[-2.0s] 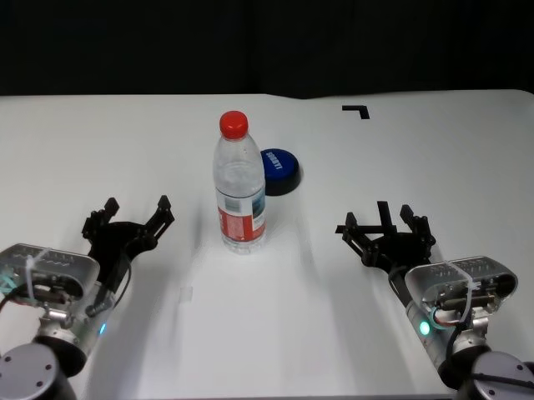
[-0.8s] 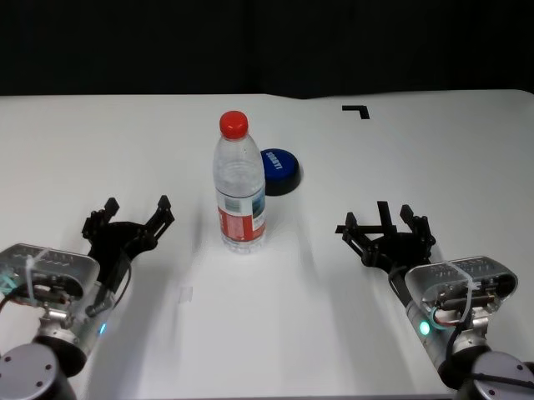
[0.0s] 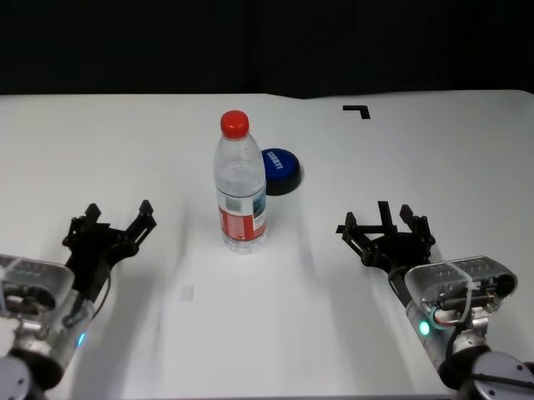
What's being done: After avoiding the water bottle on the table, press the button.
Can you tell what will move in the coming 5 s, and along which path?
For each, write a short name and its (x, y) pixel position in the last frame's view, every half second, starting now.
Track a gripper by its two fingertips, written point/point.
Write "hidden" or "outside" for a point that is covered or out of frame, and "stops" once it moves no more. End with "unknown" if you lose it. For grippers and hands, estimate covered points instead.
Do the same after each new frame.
robot's left gripper: (79, 197)/(135, 204) (94, 202)/(151, 219) (128, 216)/(184, 241) (148, 216)/(202, 242) (163, 211)/(215, 236) (169, 211)/(220, 237) (164, 211)/(216, 236) (139, 205)/(192, 233) (101, 186)/(156, 217) (73, 160)/(127, 188) (95, 130)/(145, 158)

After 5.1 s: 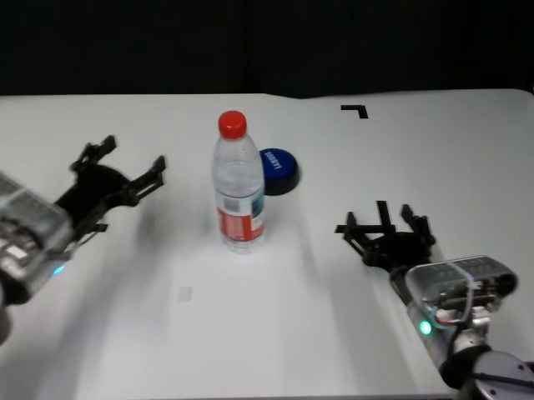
robot's left gripper: (104, 125)/(153, 153) (137, 112)/(183, 143) (141, 110)/(185, 143) (134, 117)/(177, 152) (134, 127)/(175, 162) (144, 121)/(183, 158) (162, 107)/(199, 145) (174, 96)/(210, 133) (185, 85)/(221, 122) (192, 82)/(226, 120) (197, 85)/(230, 123)

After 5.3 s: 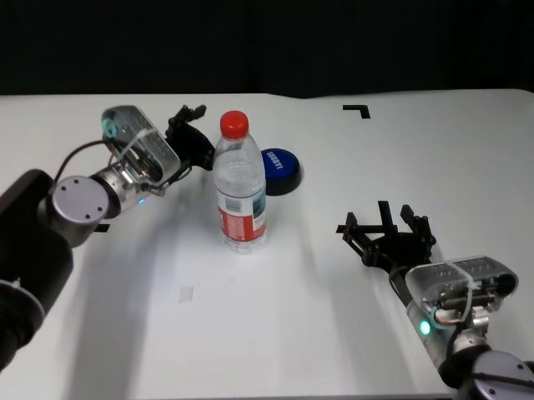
robot's left gripper: (198, 90)/(231, 128) (196, 99)/(228, 136) (195, 104)/(227, 140) (191, 101)/(223, 137) (182, 92)/(216, 129) (184, 92)/(218, 129) (175, 87)/(210, 123) (155, 81)/(192, 117) (144, 78)/(182, 117) (131, 79)/(170, 121) (112, 86)/(154, 128)

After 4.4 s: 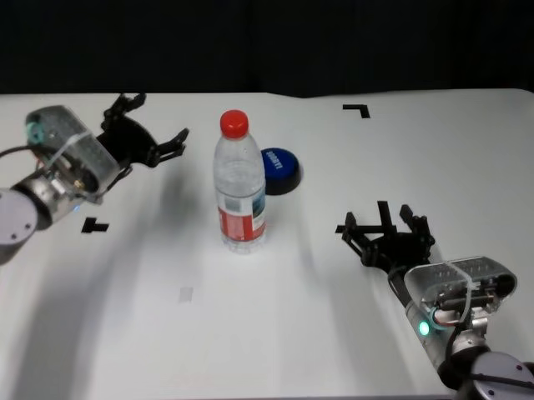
robot's left gripper: (134, 79)/(173, 120) (116, 84)/(158, 127) (93, 91)/(138, 134) (71, 101)/(122, 140) (58, 115)/(113, 152) (67, 136)/(121, 172) (99, 161)/(151, 195) (123, 178)/(174, 213) (125, 194)/(179, 227) (126, 208)/(180, 240) (125, 212)/(178, 243)

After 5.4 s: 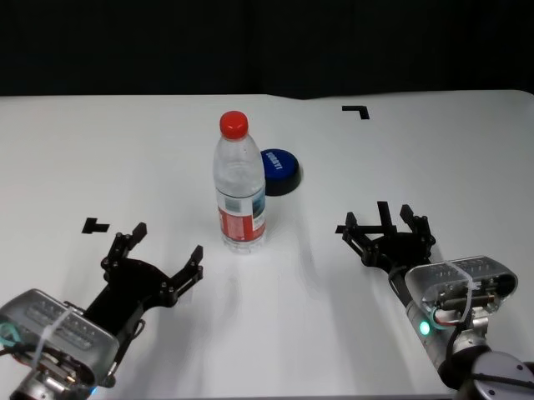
robot's right gripper: (352, 206)/(404, 200) (352, 206)/(404, 200) (352, 206)/(404, 200) (352, 206)/(404, 200) (352, 206)/(404, 200) (354, 205)/(406, 200) (359, 205)/(411, 200) (366, 204)/(416, 198) (370, 198)/(420, 191) (375, 190)/(423, 181) (369, 188)/(412, 175)

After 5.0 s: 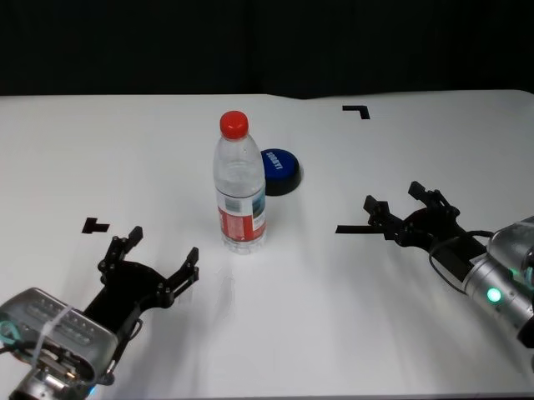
robot's right gripper: (369, 188)/(412, 175) (357, 193)/(395, 175) (337, 207)/(372, 183) (328, 224)/(361, 195) (333, 227)/(366, 197) (340, 224)/(375, 196) (340, 224)/(375, 196) (340, 221)/(374, 194) (341, 213)/(375, 185) (344, 202)/(377, 174) (347, 186)/(380, 158)

